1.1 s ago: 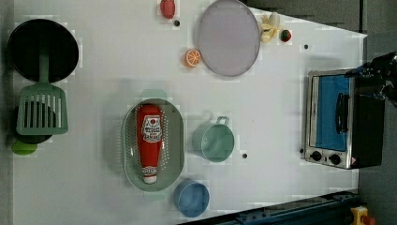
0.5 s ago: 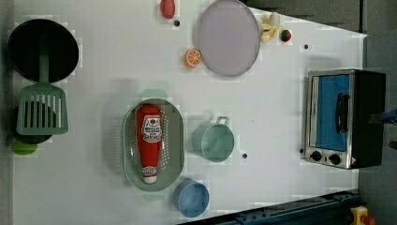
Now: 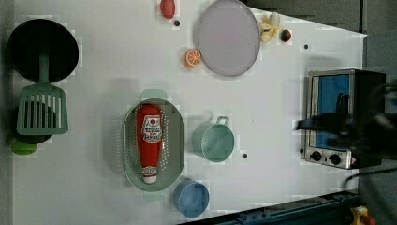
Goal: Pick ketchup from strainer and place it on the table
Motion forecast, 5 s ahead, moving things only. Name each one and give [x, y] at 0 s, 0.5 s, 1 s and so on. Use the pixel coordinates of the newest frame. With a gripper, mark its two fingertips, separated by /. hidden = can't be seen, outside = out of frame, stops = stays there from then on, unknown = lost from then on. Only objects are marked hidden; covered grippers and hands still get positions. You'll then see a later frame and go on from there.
red ketchup bottle: [150, 141] [150, 141] [150, 141] [150, 141] [150, 141] [149, 141] [148, 138] [173, 136] [217, 120] [268, 95] [272, 101]
robot gripper: [296, 126]/[320, 125] [230, 140]/[254, 141] [177, 150]/[201, 153] [164, 149]/[187, 151] [152, 148]/[173, 149] [141, 146]/[161, 146] [140, 140]/[156, 141] [164, 139]/[182, 141] [208, 120]/[227, 123] [260, 94]/[278, 96] [266, 99]/[282, 101]

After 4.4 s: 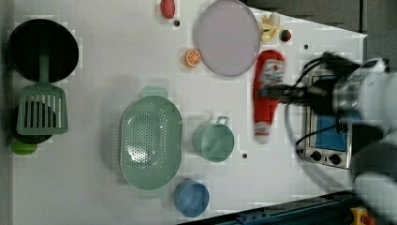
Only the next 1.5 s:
red ketchup bottle: [267, 93] [271, 100] [276, 107] [280, 113]
robot gripper: [259, 93]/[277, 94] [265, 98]/[281, 100] [271, 104]/[285, 106] [276, 110]/[289, 112]

